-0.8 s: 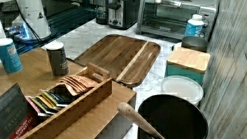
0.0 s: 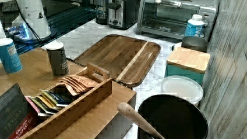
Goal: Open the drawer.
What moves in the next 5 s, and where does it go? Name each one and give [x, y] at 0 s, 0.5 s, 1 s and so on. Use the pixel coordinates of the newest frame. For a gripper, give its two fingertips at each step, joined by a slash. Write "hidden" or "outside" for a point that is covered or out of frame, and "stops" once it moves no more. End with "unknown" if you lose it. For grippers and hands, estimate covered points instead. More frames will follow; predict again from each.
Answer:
black robot gripper: outside outside [118, 31]/[138, 27] [108, 42]/[128, 37] [98, 53]/[118, 48] [94, 61]/[112, 55] [87, 65]/[108, 63] [86, 68]/[108, 68] [88, 69]/[111, 70] [90, 71]/[112, 72] [93, 70]/[115, 73]

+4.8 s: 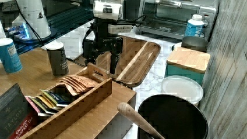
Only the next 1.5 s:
wooden drawer with black handle: [93, 82] [96, 79] [100, 76] [108, 69]
black robot gripper: [91, 71]/[112, 74] [97, 69]/[119, 71] [103, 66]/[126, 68] [115, 60]/[134, 61]

